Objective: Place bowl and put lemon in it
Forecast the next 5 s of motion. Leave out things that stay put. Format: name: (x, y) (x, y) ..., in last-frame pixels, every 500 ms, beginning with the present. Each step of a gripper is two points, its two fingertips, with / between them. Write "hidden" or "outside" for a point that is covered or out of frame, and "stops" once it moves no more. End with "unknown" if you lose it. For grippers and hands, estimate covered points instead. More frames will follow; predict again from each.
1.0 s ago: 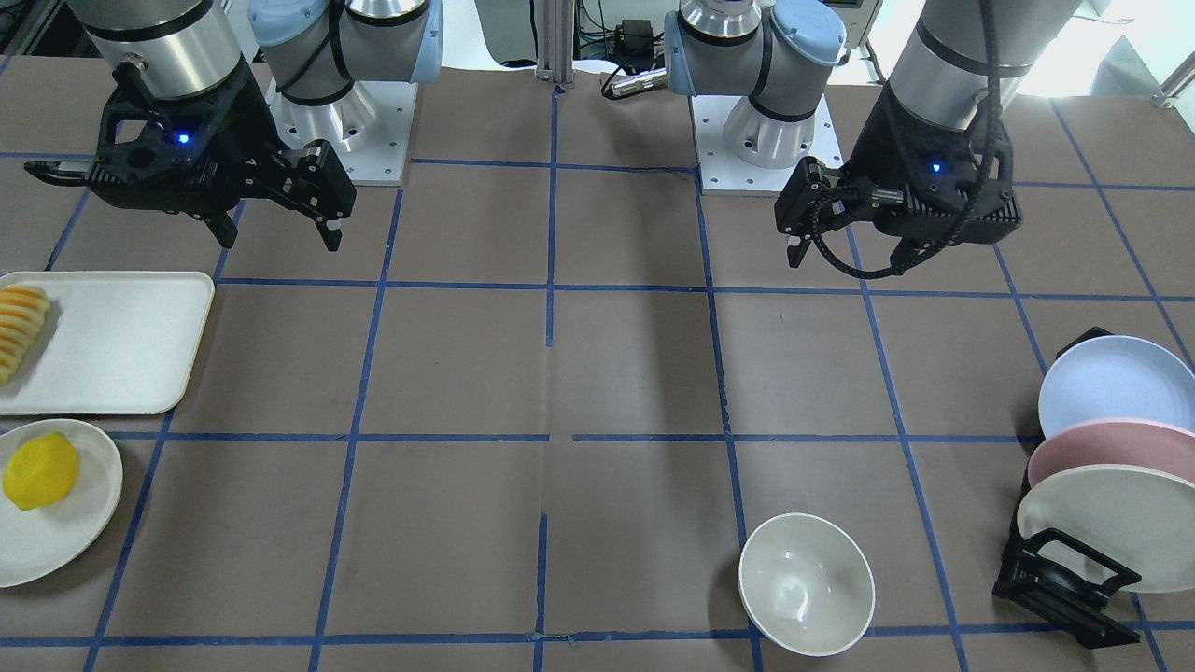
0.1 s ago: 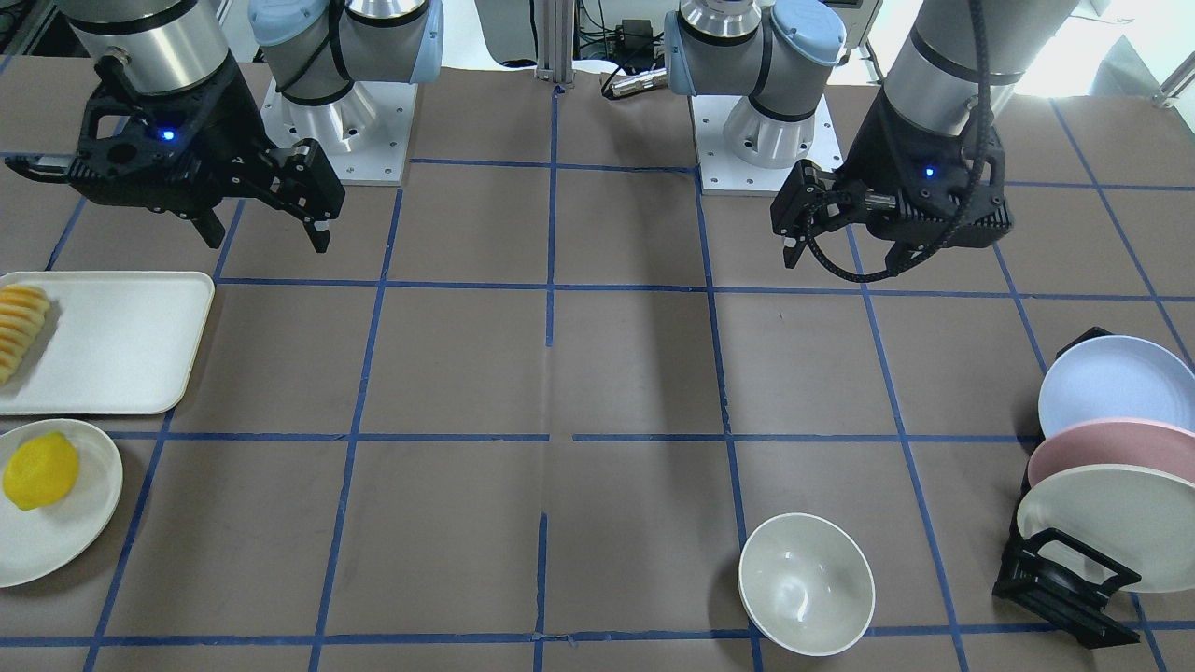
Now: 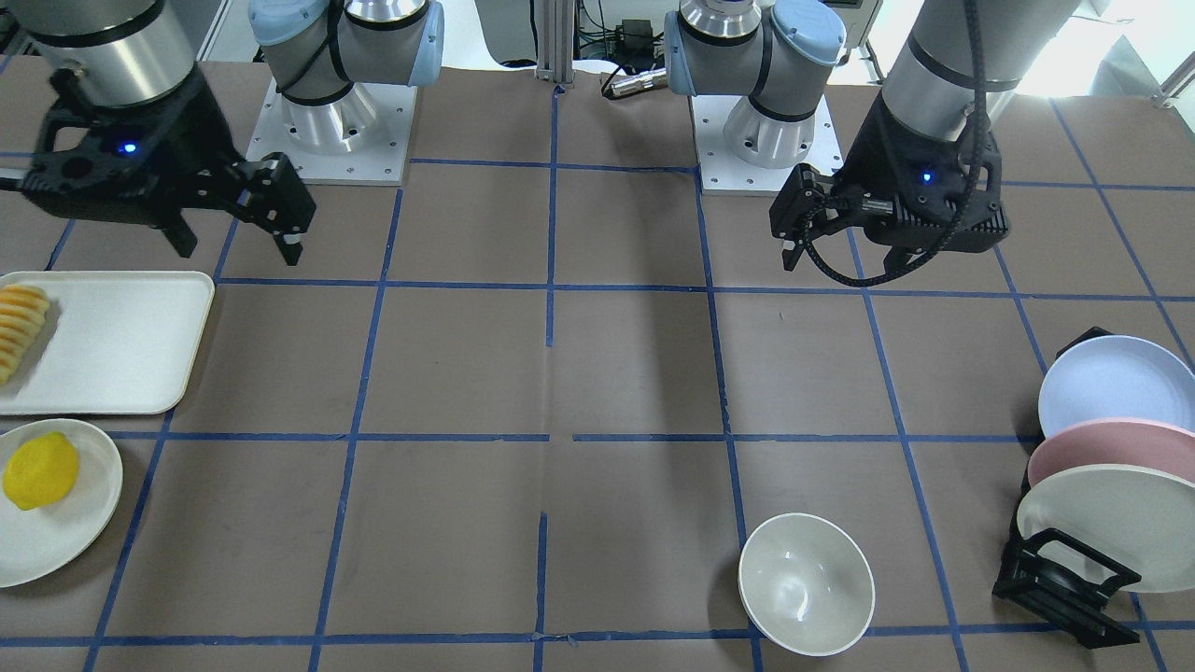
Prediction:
white bowl: (807, 584) (807, 584) (807, 584) (806, 584) (805, 584) (804, 583) (764, 554) (650, 482) (574, 437) (568, 436) (561, 435)
yellow lemon: (41, 470) (41, 470) (41, 470) (35, 470) (29, 470) (20, 467) (25, 428) (101, 375) (194, 353) (318, 385) (441, 418)
robot's left gripper: (881, 273)/(789, 266) (875, 267)/(784, 261) (894, 401)/(805, 394) (941, 582)/(861, 574) (890, 595)/(826, 588) (844, 585)/(839, 584) (817, 567)/(817, 567) (656, 472)/(656, 472) (614, 438)/(614, 438) (627, 444)/(598, 443) (713, 405)/(636, 399)
robot's right gripper: (294, 257)/(197, 250) (91, 309)/outside (20, 404)/outside (60, 463)/outside (83, 471)/(15, 480) (66, 467)/(19, 473) (45, 415)/outside (124, 353)/(65, 355) (255, 345)/(197, 344) (384, 380)/(330, 378) (485, 423)/(435, 421)

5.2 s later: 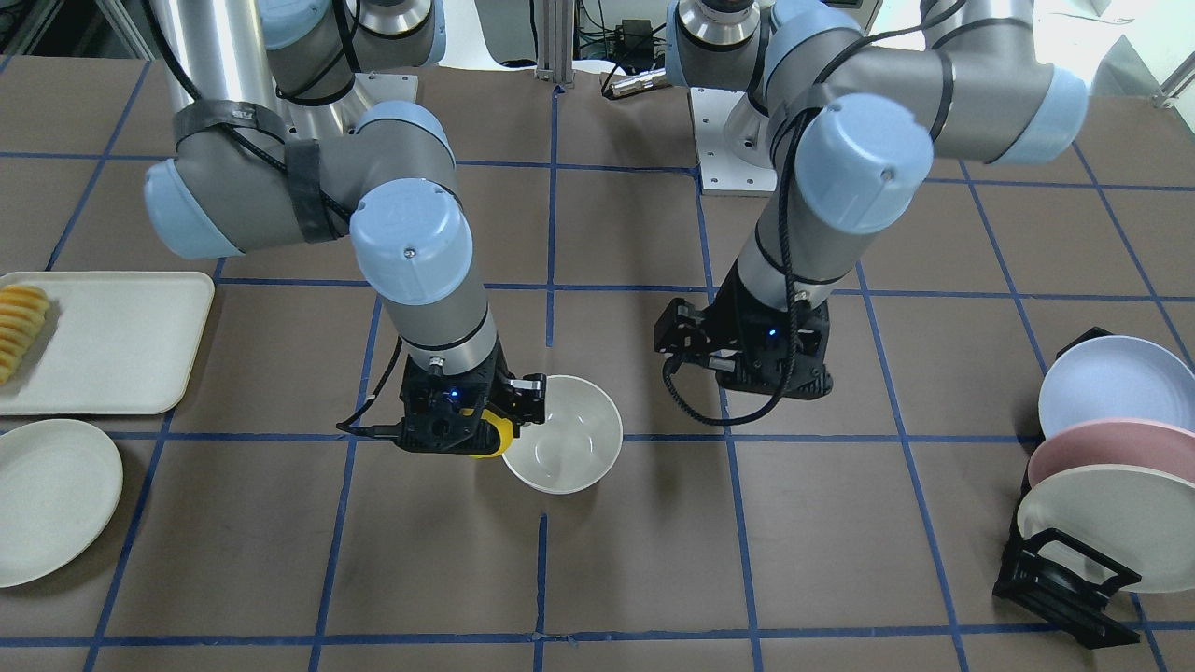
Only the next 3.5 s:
yellow lemon: (485, 429) (538, 428) (550, 434) (558, 442) stops
robot's left gripper: (752, 377)/(672, 367) (826, 304)/(739, 293) (879, 282)/(787, 277) (889, 269)/(796, 268) (892, 271)/(798, 270) (892, 266)/(799, 266) stops
robot's right gripper: (513, 427)/(465, 426) (561, 428)/(515, 430) (568, 429)/(522, 433) (573, 417)/(499, 423) (480, 368)/(395, 374) (336, 251)/(240, 254) (325, 220)/(227, 223) (324, 220)/(226, 223)

